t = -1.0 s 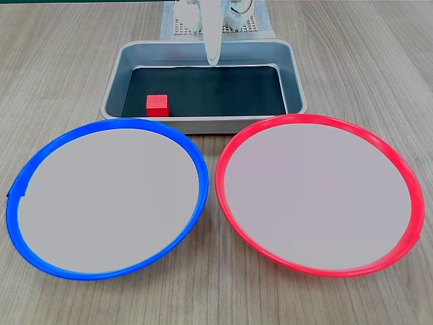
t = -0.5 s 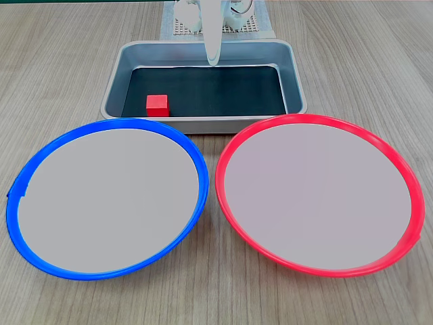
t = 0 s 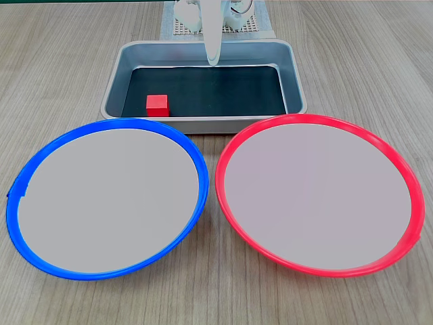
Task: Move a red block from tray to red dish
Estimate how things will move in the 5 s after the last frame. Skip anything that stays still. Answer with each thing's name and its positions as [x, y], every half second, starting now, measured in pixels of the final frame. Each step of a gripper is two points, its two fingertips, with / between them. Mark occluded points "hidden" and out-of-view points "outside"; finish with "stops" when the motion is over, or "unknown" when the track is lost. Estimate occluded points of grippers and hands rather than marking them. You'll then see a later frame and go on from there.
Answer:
red block: [158, 106] [158, 106] [158, 106] [159, 106] [159, 106] [162, 104] [188, 92] [267, 84] [310, 153] [309, 169] [307, 184]
white robot gripper: [212, 60]/[213, 65] [181, 42]/[182, 47] [174, 61]/[176, 63] [167, 80]/[169, 78] [160, 99]/[163, 93] [157, 109]/[161, 97] [180, 107]/[180, 90] [259, 98]/[246, 85] [305, 156]/[280, 139] [270, 119]/[255, 110] [235, 81]/[230, 82]

